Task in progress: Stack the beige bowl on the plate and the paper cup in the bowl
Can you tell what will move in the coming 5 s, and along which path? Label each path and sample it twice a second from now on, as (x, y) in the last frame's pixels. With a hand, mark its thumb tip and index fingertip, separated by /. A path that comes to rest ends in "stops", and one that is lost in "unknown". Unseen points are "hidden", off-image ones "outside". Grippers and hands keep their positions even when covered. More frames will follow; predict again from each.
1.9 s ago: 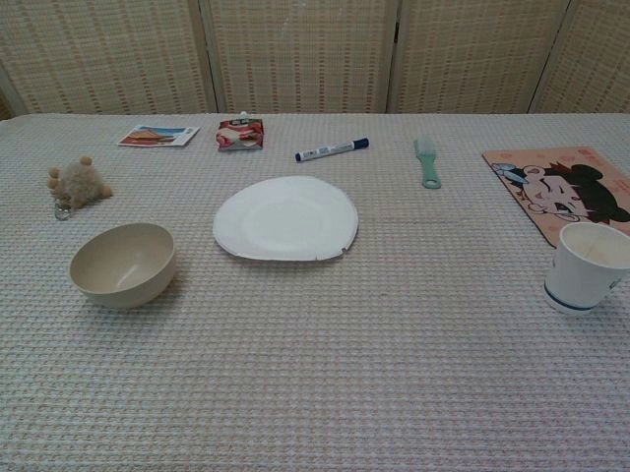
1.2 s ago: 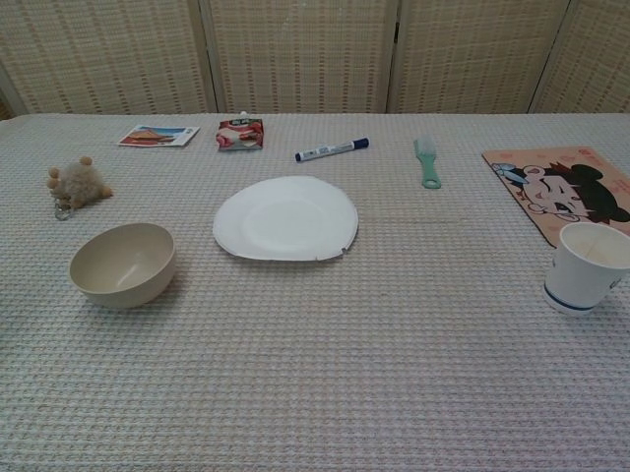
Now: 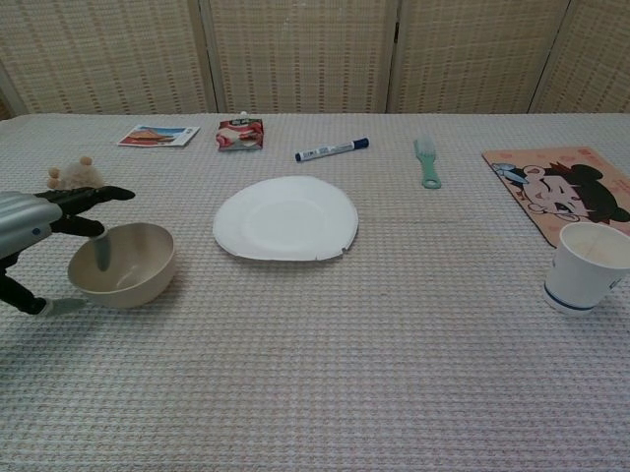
beige bowl: (123, 265) (125, 263) (127, 261) (75, 251) (76, 234) (132, 213) (195, 201) (246, 198) (277, 200) stops
left robot hand: (85, 303)/(104, 269) (98, 300)/(103, 276) (98, 297)/(89, 278) (83, 288)/(65, 270) (90, 274)/(68, 255) (131, 255)/(116, 236) (185, 240)/(174, 220) (228, 233)/(220, 215) (258, 232)/(252, 214) (265, 236)/(267, 217) (270, 229)/(295, 193)

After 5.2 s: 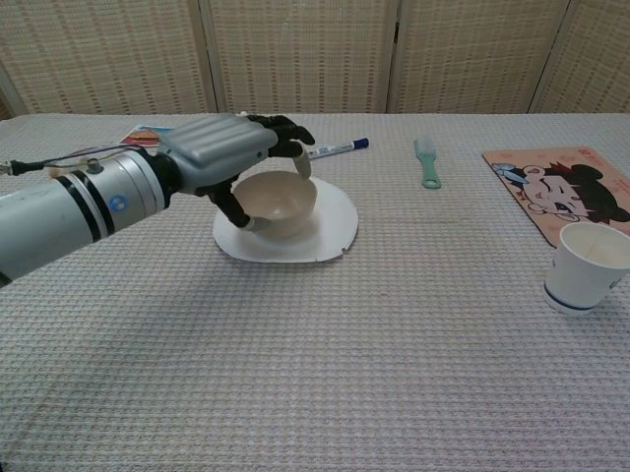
white paper cup: (588, 267) (588, 267) (588, 267) (588, 267) (588, 267) (588, 267) (585, 266) (526, 197) (394, 155) (301, 155) (264, 173)
left robot hand: (271, 223)/(306, 178) (151, 185)/(194, 101) outside outside outside outside outside outside outside outside outside
right robot hand: outside outside outside outside (628, 231)/(581, 163) (620, 276)/(548, 217) (607, 282)/(554, 240) (542, 216)/(499, 177) (408, 170)/(376, 131) (311, 167)/(289, 129) (271, 185)/(250, 148)

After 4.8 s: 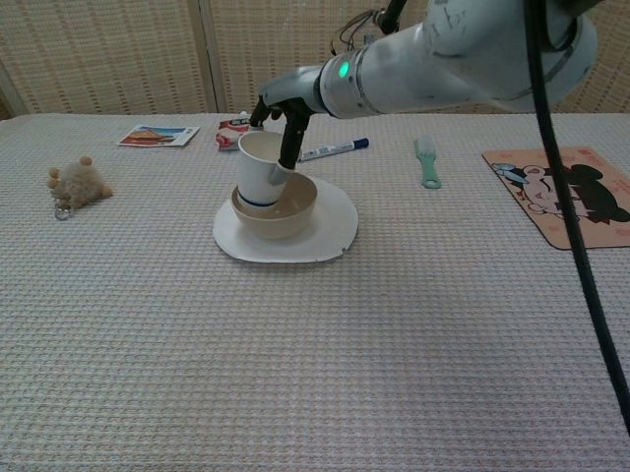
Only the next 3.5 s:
white paper cup: (264, 169) (264, 179) (275, 185) (282, 195) (278, 191) stops
right robot hand: (271, 181)/(252, 144) (273, 192)/(247, 154) (283, 197)/(259, 162) (288, 207)/(265, 173) (294, 203)/(255, 149) (366, 159)/(312, 88) outside outside

